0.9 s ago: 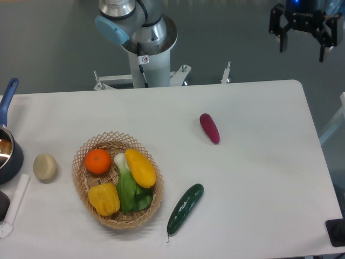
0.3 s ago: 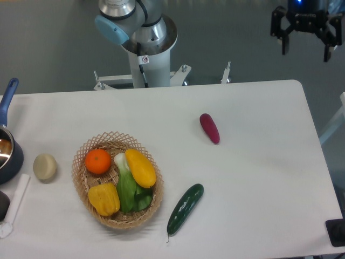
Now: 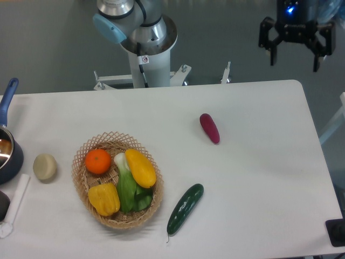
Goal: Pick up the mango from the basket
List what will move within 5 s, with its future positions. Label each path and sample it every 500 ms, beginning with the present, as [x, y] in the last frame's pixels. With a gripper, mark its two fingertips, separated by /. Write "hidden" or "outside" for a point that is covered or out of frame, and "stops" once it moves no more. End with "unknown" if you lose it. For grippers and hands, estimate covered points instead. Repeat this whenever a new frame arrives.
gripper: [319, 66]/[278, 62] [281, 90]/[243, 88] [234, 111]/[198, 111] [200, 137]/[165, 138] [177, 151]/[145, 151] [167, 155]/[136, 155] [165, 156]/[135, 159] [160, 154]/[130, 157] [160, 155]/[131, 160] [160, 157]/[131, 163] [156, 159]/[128, 164]

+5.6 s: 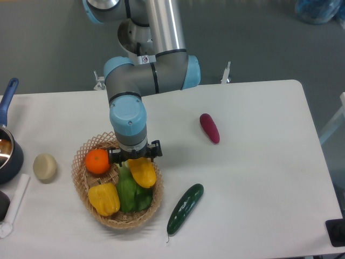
yellow mango: [141, 168] [141, 168] [141, 168] [141, 168] [141, 168] [141, 168] [141, 169] [141, 170] [142, 171] [165, 171] [206, 165]
gripper: [157, 159]/[128, 164] [158, 159]/[130, 164] [157, 160]/[128, 165] [157, 160]/[132, 165] [158, 160]/[132, 165] [158, 162]/[132, 166] [157, 163]/[134, 168] [154, 164]/[137, 167] [152, 161]/[138, 163] [182, 163]/[165, 164] [241, 153]/[222, 152]

